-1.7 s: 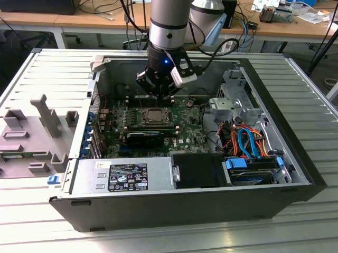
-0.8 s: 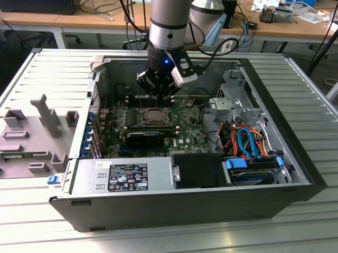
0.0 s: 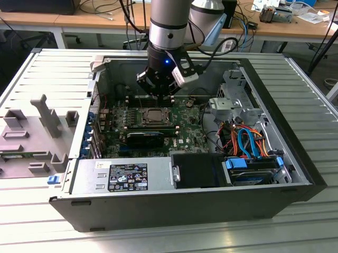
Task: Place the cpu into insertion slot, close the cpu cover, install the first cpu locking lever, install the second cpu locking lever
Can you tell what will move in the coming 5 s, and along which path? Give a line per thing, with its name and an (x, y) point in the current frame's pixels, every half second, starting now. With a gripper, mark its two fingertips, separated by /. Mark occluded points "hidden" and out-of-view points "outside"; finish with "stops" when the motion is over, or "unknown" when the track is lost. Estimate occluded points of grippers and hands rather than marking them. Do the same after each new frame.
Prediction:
gripper: (159, 106)/(159, 106) (159, 106)/(159, 106) (159, 104)/(159, 104) (159, 104)/(159, 104) (162, 104)/(162, 104) (162, 104)/(162, 104) (162, 104)/(161, 104) (157, 104)/(157, 104) (151, 104)/(151, 104) (147, 104)/(146, 104) (144, 104)/(143, 104)

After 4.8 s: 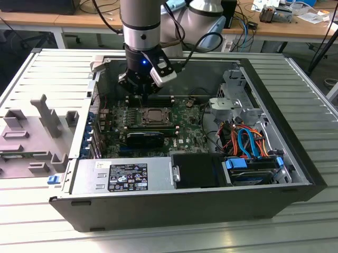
gripper: (145, 104)/(145, 104) (142, 104)/(142, 104) (139, 104)/(139, 104) (136, 104)/(136, 104) (135, 104)/(134, 104) (134, 102)/(134, 102) (134, 101)/(134, 101) (134, 100)/(134, 100) (134, 98)/(134, 98) (134, 97)/(134, 97) (134, 95)/(134, 95)

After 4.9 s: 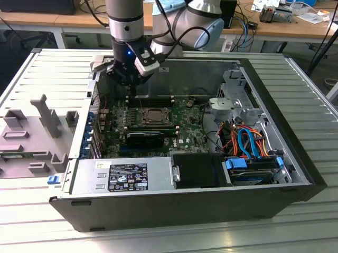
thin metal cpu locking lever: (140, 101) (141, 101) (142, 100) (142, 100) (142, 100) (142, 100) (142, 100) (143, 100) (146, 100) (150, 101) (152, 102)
gripper: (134, 95)/(134, 95) (137, 94)/(137, 94) (138, 94)/(138, 94) (139, 94)/(138, 94) (139, 94)/(139, 94) (139, 94)/(139, 94) (140, 94)/(139, 94) (140, 94)/(140, 94) stops

